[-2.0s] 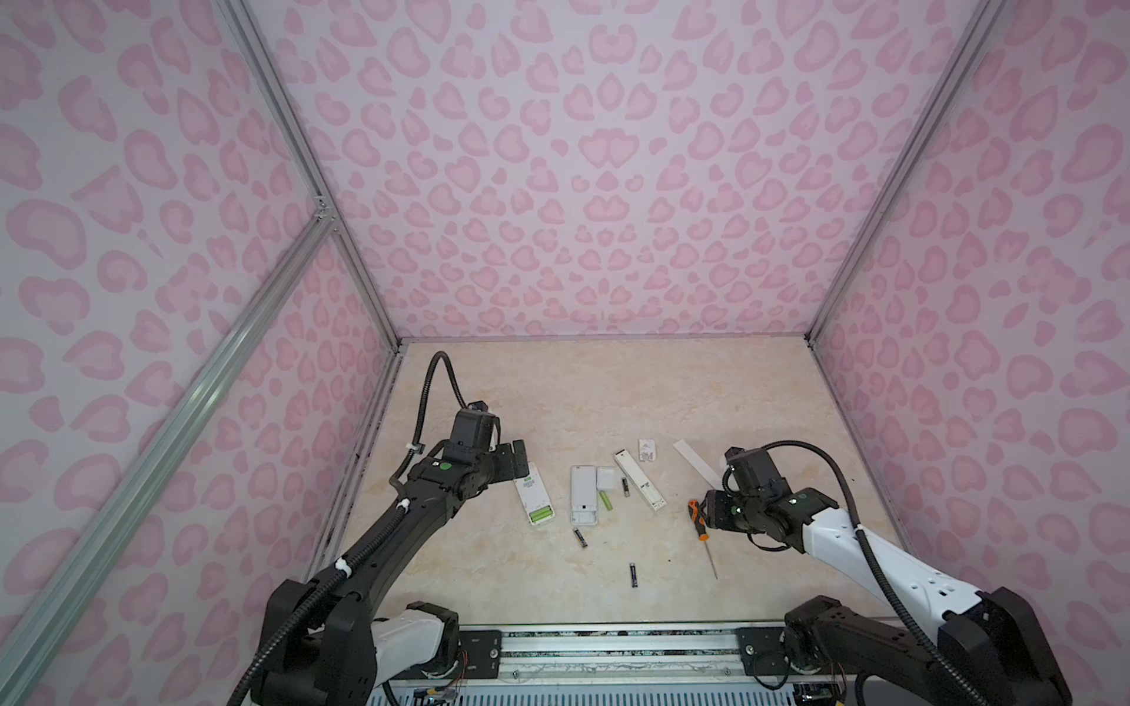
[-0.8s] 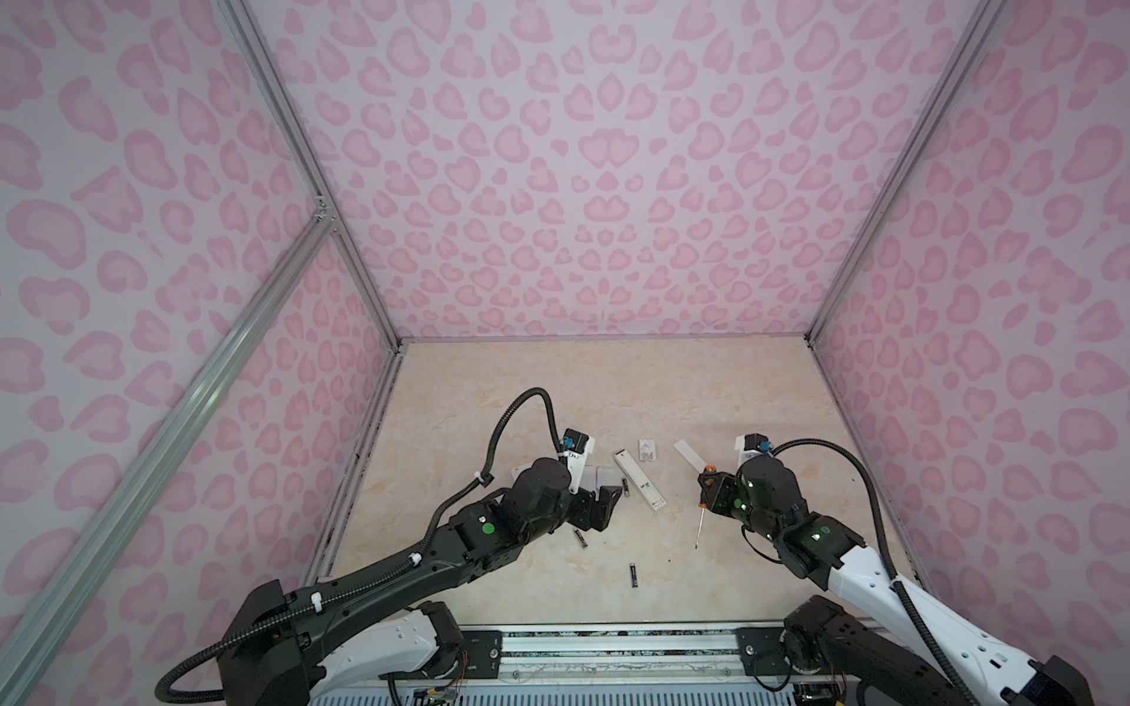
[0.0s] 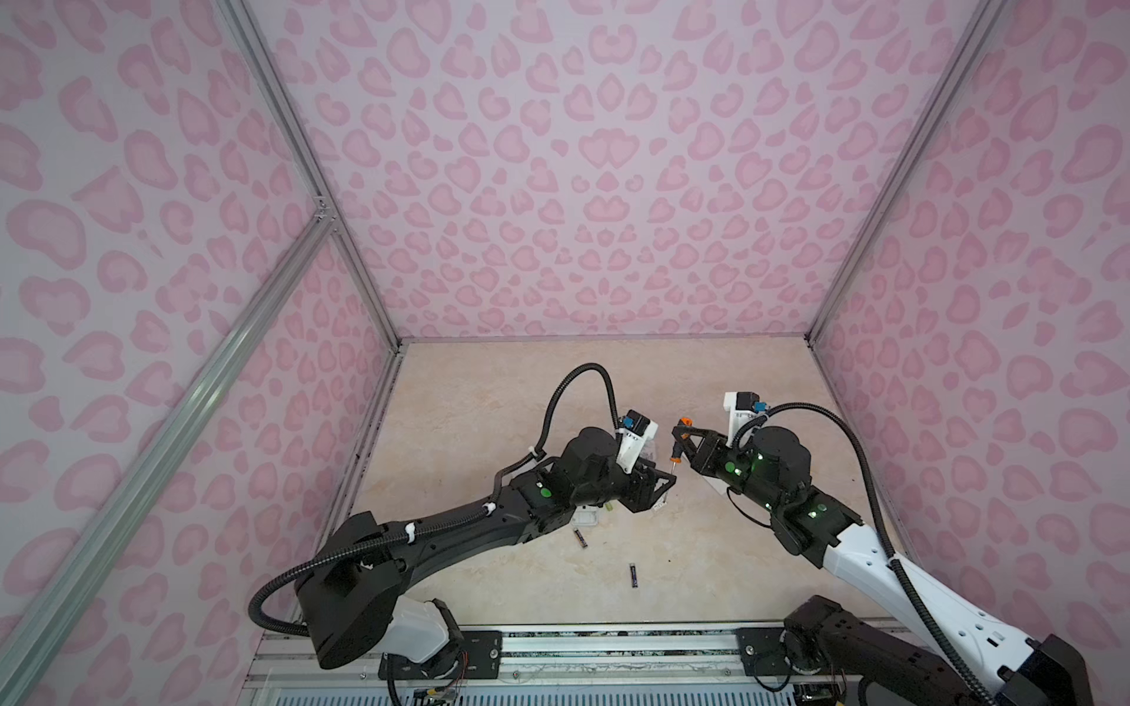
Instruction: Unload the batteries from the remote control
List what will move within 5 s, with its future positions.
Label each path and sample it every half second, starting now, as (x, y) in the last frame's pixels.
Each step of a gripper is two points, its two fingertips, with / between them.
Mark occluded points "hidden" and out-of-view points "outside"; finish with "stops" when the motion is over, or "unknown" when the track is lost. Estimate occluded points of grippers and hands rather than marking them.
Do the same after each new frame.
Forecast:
orange and black screwdriver: (676, 455) (676, 454) (667, 452) (655, 455) (627, 456) (578, 473) (549, 482) (549, 481) (553, 479) (559, 478) (565, 475)
robot's left gripper: (656, 467)/(675, 480) (675, 479)/(677, 480) (663, 476)/(664, 477) (649, 477)/(651, 479) (543, 475)/(567, 475) (507, 509)/(520, 498) (528, 514)/(534, 508) (525, 505)/(536, 493) (534, 513)/(543, 503) stops
robot's right gripper: (676, 430)/(681, 432) (676, 428)/(680, 430) (663, 426)/(677, 430) (653, 432)/(657, 434) (620, 431)/(627, 430) (547, 465)/(555, 461) (534, 458)/(542, 454) (538, 457)/(546, 454) (542, 458)/(550, 455) (548, 455)/(556, 452) (553, 450)/(561, 447)

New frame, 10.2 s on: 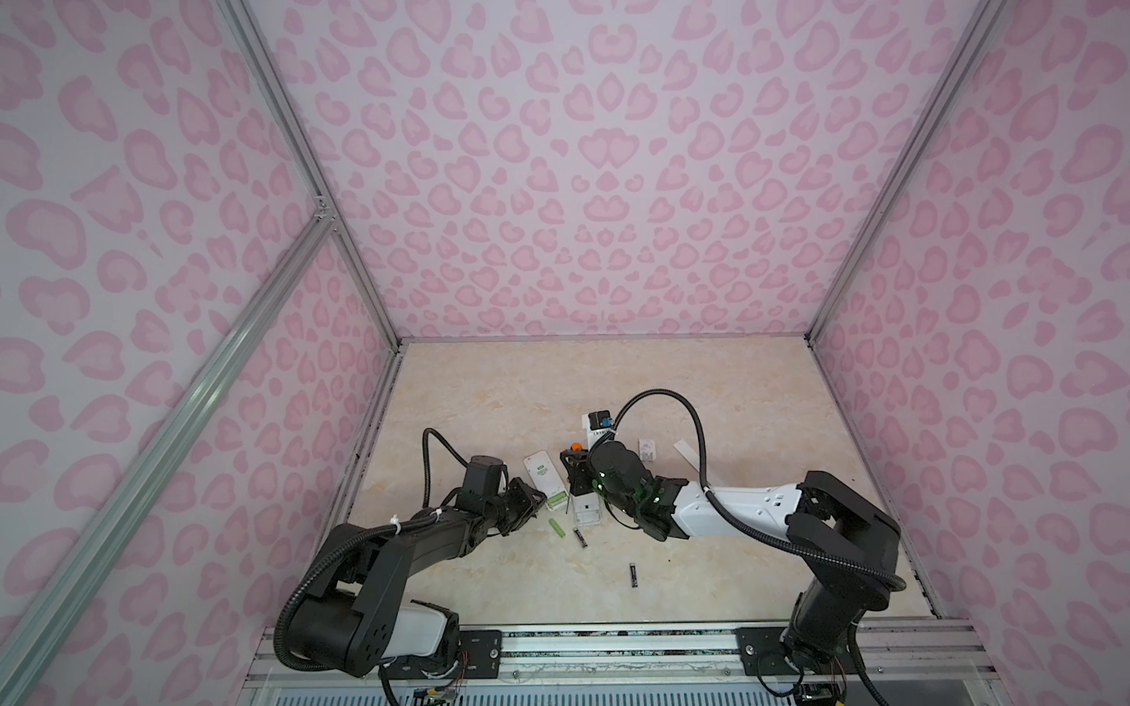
orange and black screwdriver: (572, 478) (569, 459) (561, 464) (553, 468) (557, 462) (558, 447) (554, 431) (566, 426) (558, 432) (544, 435) (550, 437)
robot's left gripper: (539, 504)/(545, 497) (520, 510)/(530, 501) (518, 533)/(524, 527) (518, 533)/(524, 527) (518, 509)/(526, 502) (525, 505)/(532, 498) (525, 503)/(532, 497) (525, 499)/(533, 493) (525, 503)/(532, 497) (521, 506)/(528, 500) (513, 492)/(523, 484)
robot's right gripper: (563, 454)/(571, 453) (558, 433)/(566, 431) (550, 441)/(557, 438) (541, 450)/(549, 447) (544, 440)/(551, 437) (561, 413)/(569, 411) (539, 412)/(547, 410) (563, 399)/(570, 398) (548, 411)/(555, 410) (520, 421)/(527, 419) (522, 412)/(530, 409)

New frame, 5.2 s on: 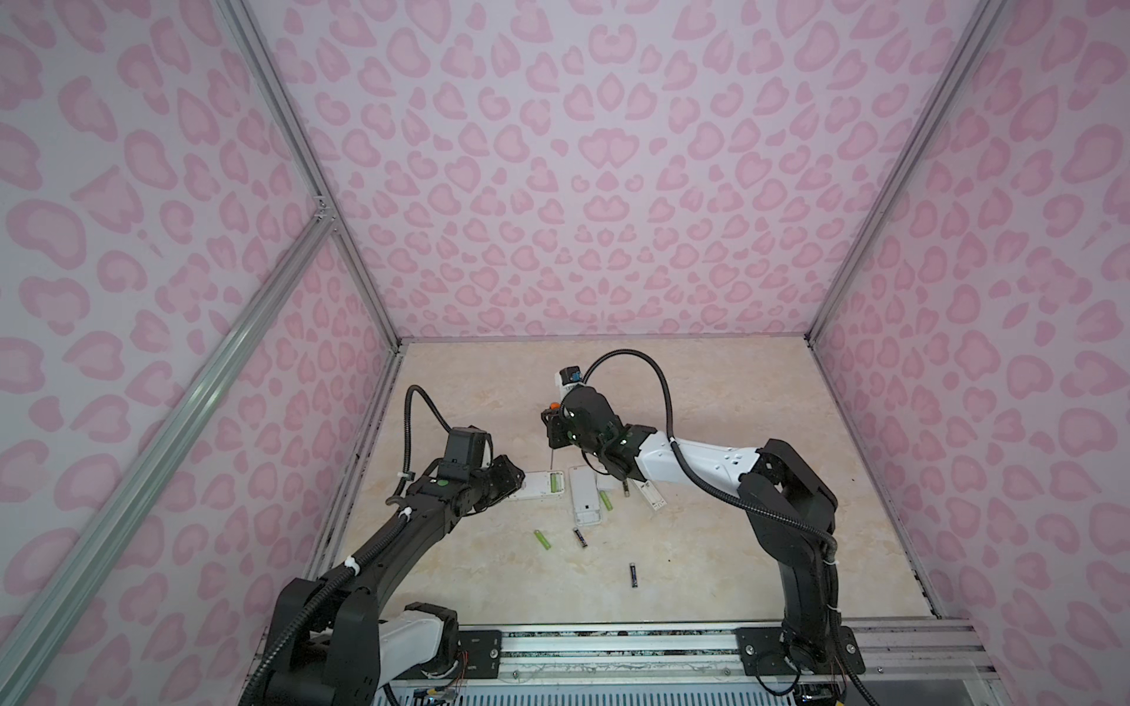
orange and black screwdriver: (553, 438) (570, 448) (574, 448) (570, 452) (569, 454) (570, 454) stops
green battery: (553, 482) (553, 482) (553, 482) (553, 482) (553, 482) (553, 482) (553, 482) (553, 482) (553, 482) (550, 516) (558, 533)
robot's right gripper: (544, 415)/(552, 413) (565, 424)/(572, 424) (571, 424)/(578, 424) (566, 431)/(573, 432) (566, 431)/(573, 432) (569, 431)/(576, 433) (575, 434)/(581, 437) stops

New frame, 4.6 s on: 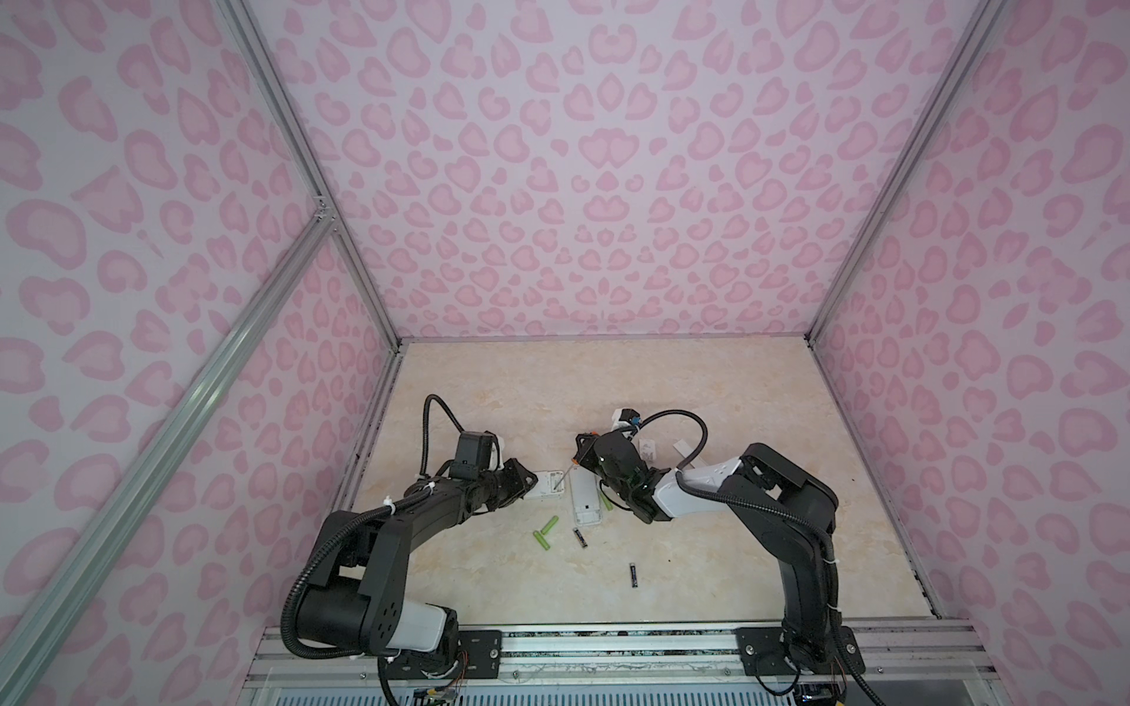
orange and black screwdriver: (577, 459) (579, 452) (641, 444) (690, 471) (693, 523) (689, 517) (683, 519) (683, 521) (678, 523) stops
green battery: (549, 524) (560, 535) stops
robot's left gripper: (528, 487)/(537, 481) (527, 488)/(536, 482) (518, 472)/(533, 463) (499, 466)/(517, 459) (489, 479)/(508, 472) (467, 483)/(491, 476) (457, 479)/(483, 472) (470, 479)/(496, 472) (495, 474)/(514, 469) (569, 491)/(584, 493) (493, 448)/(526, 447)
robot's right gripper: (579, 437)/(585, 441) (580, 429)/(586, 431) (611, 400)/(619, 401) (686, 456)/(694, 456) (680, 509)/(688, 509) (677, 496)/(697, 495) (673, 496)/(701, 495) (671, 499)/(712, 491) (671, 505)/(711, 505) (675, 488)/(713, 495) (719, 457)/(765, 465)

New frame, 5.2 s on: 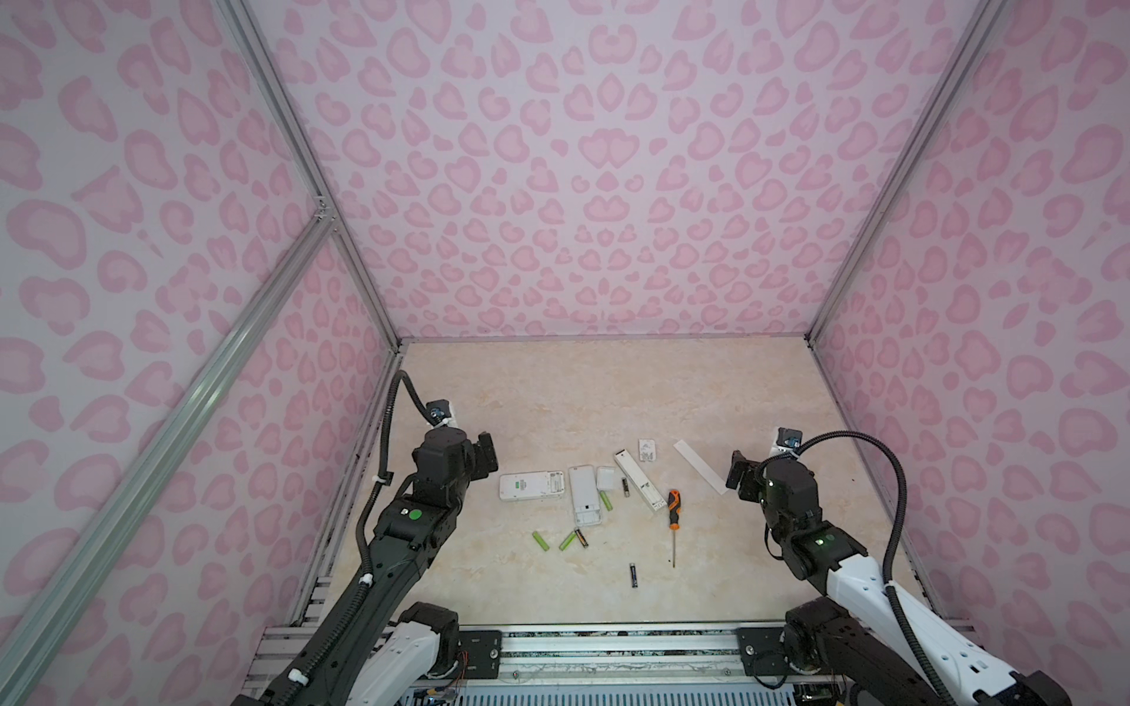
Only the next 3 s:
robot's left gripper: (443, 443)/(486, 435) (398, 456)/(445, 439) (407, 466)/(453, 453) (428, 445)/(471, 439) (431, 431)/(473, 426) stops
robot's right gripper: (736, 454)/(783, 463) (752, 430)/(799, 440) (756, 434)/(802, 444) (757, 443)/(802, 452) (761, 424)/(807, 436) stops

